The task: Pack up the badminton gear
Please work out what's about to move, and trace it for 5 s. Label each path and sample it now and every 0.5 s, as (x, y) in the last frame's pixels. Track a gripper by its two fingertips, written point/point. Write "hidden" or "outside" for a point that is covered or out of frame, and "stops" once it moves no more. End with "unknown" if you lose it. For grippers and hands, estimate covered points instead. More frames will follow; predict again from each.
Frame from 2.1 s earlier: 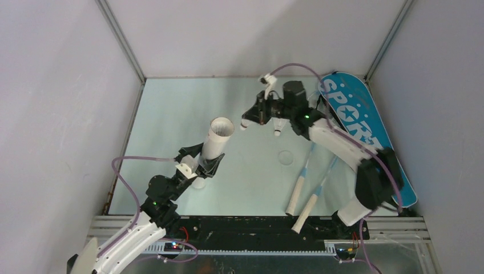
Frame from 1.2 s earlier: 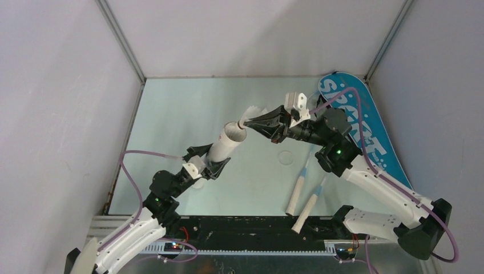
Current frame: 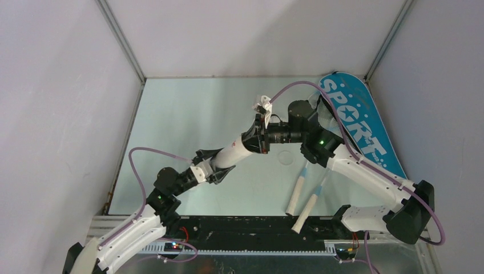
white shuttlecock tube: (222, 159) (222, 160) (221, 158) (218, 155) (215, 153) (215, 152) (215, 152) (217, 153) (222, 157) stops
white shuttlecock: hidden hidden hidden hidden (278, 126) (278, 127) (279, 127) (276, 120) (269, 109) (260, 123) (252, 137)
robot's left gripper: (227, 150)/(236, 165) (226, 150)/(235, 165) (226, 150)/(235, 165) (216, 141)/(228, 153) (215, 140)/(227, 152) (216, 140)/(228, 152) (215, 141)/(228, 153) (216, 141)/(228, 153) (223, 146)/(233, 161) stops
robot's right gripper: (235, 146)/(235, 145) (243, 151)/(246, 137) (260, 147)/(265, 120) (270, 107)/(285, 101) (268, 107)/(281, 106) (269, 118)/(278, 118) (274, 125)/(276, 125) (274, 114)/(274, 114) (269, 112)/(269, 112) (256, 133)/(256, 133) (247, 143)/(247, 143)

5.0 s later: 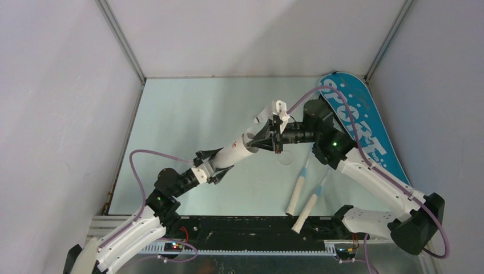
white shuttlecock: (262, 117) hidden (262, 117) (262, 117) (262, 117) (262, 117) (262, 117) (262, 118) (267, 111) (264, 115) (261, 134)
robot's right gripper: (247, 143)/(247, 143) (236, 151)/(236, 151) (241, 152)/(242, 142) (259, 149)/(264, 120) (269, 97)/(283, 95) (261, 99)/(272, 102) (260, 106)/(268, 108) (260, 114)/(264, 115) (265, 110)/(265, 110) (260, 118)/(260, 118) (258, 142)/(258, 142)

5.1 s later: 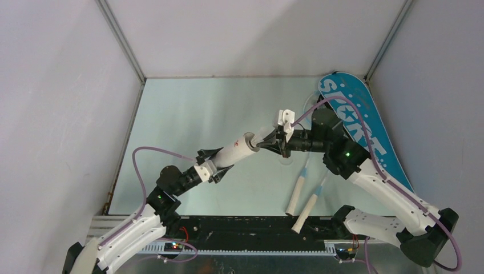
clear round tube lid: (285, 157) (285, 157) (285, 157) (285, 157) (285, 157) (285, 157) (285, 157) (285, 157) (283, 155) (282, 153) (275, 151)
robot's right gripper: (257, 143)/(257, 143) (247, 149)/(247, 149) (239, 153)/(239, 153) (244, 153)/(245, 142) (263, 144)/(270, 119) (290, 113)/(308, 111) (283, 139)/(304, 139) (272, 157)/(286, 155) (274, 156)/(278, 156) (277, 155)/(277, 155) (279, 132)/(279, 132)

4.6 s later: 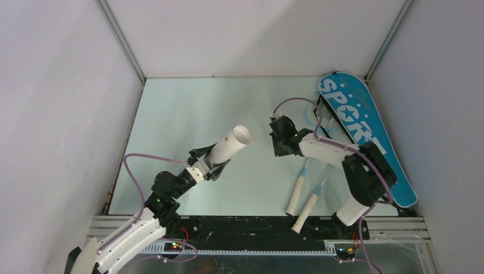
white shuttlecock tube: (219, 154) (223, 158) (226, 162) (226, 163) (225, 163) (225, 163) (224, 164) (221, 164) stops
clear round tube lid: (282, 151) (273, 151) (265, 151) (259, 151) (256, 150) (254, 150) (252, 151) (250, 151) stops
robot's left gripper: (219, 144)/(230, 158) (221, 146)/(231, 161) (227, 152)/(235, 168) stops
robot's right gripper: (278, 152)/(278, 152) (277, 132)/(277, 132) (267, 151)/(267, 151) (260, 156)/(260, 156) (256, 156)/(256, 156) (253, 156)/(253, 156) (252, 157)/(252, 157) (249, 157)/(249, 157) (246, 160)/(246, 159) (246, 160)/(246, 154) (253, 159)/(255, 142)

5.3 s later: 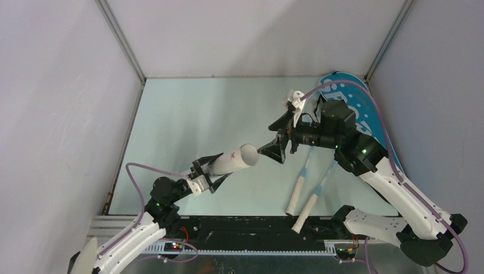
white shuttlecock tube: (219, 165) (219, 165) (219, 166) (219, 168) (217, 166) (215, 166) (209, 160) (200, 145) (190, 129) (193, 131) (199, 139)
clear round tube lid: (250, 154) (249, 154) (249, 155) (250, 160) (248, 156) (246, 155) (232, 138) (206, 114) (177, 89) hidden hidden
robot's left gripper: (225, 154)/(233, 170) (224, 155)/(233, 170) (224, 155)/(233, 171) (224, 157)/(233, 173) (221, 155)/(231, 171) (221, 155)/(231, 170) (216, 148)/(227, 162) (190, 133)/(206, 138) (172, 107)/(188, 102) (182, 110)/(196, 108) (188, 111)/(204, 108)
robot's right gripper: (258, 150)/(268, 128) (251, 154)/(262, 135) (249, 161)/(257, 140) (251, 168)/(258, 145) (250, 155)/(262, 134) (251, 148)/(266, 128) (256, 141)/(271, 119) (270, 127)/(290, 114) (286, 117)/(306, 114) (291, 118)/(310, 117) (294, 119)/(313, 120)

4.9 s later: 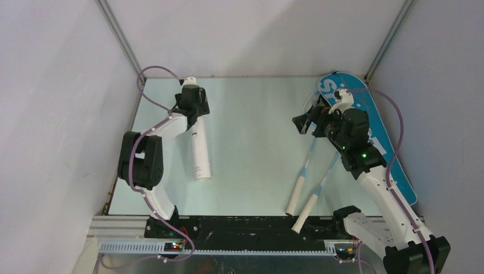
blue racket bag: (367, 136) (367, 136) (367, 136) (367, 136) (367, 136) (367, 136) (369, 135) (371, 133) (371, 133) (370, 132) (353, 91)
blue badminton racket: (331, 167) (331, 167) (331, 167) (331, 167) (331, 167) (332, 166) (332, 160) (332, 149) (334, 143) stops
robot's left gripper: (188, 109)/(203, 106) (189, 118)/(208, 114) (190, 111)/(209, 107) (190, 109)/(212, 105) (181, 115)/(203, 112) (191, 119)/(212, 118) (196, 119)/(217, 119) stops
robot's right gripper: (294, 118)/(313, 119) (301, 124)/(320, 126) (312, 126)/(332, 132) (320, 121)/(340, 129) (347, 128)/(367, 141) (347, 134)/(367, 134) (350, 137)/(367, 135) (346, 126)/(361, 122) (348, 118)/(358, 114) (354, 115)/(354, 115) (359, 75)/(359, 75)

